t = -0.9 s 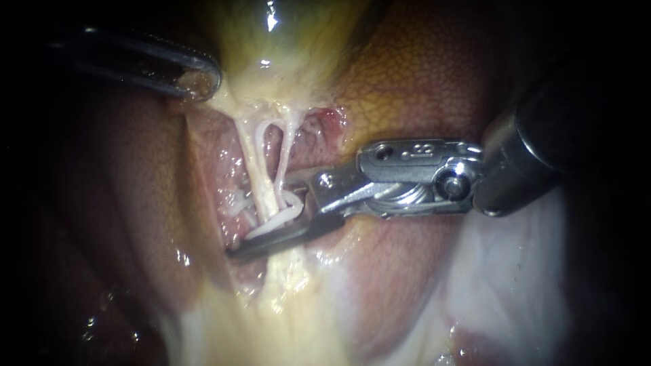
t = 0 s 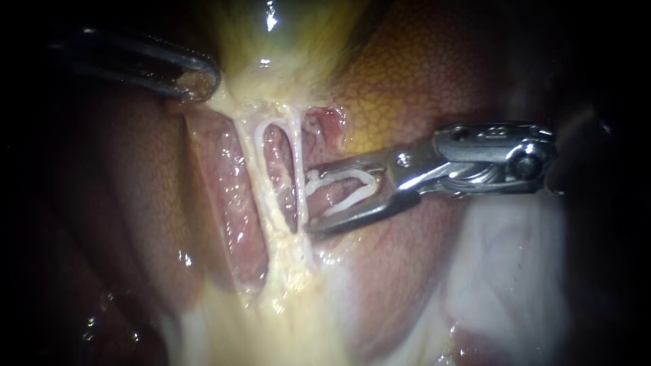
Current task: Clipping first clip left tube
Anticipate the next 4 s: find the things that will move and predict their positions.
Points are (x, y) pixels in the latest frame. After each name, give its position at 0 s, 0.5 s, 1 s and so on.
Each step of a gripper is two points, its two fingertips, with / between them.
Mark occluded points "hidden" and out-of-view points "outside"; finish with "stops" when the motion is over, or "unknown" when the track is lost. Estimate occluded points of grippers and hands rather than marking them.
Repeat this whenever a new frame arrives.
white surgical clip: (341, 192) (371, 201) (339, 231) (329, 225) (318, 219) (308, 222) (298, 238) (287, 255) (281, 264)
right gripper: (305, 174)/(306, 230) (329, 178)/(345, 250) (295, 213)/(317, 279) (288, 208)/(308, 272) (281, 203)/(299, 264) (271, 207)/(288, 267) (257, 224)/(276, 284) (243, 242)/(264, 300) (235, 252)/(257, 310)

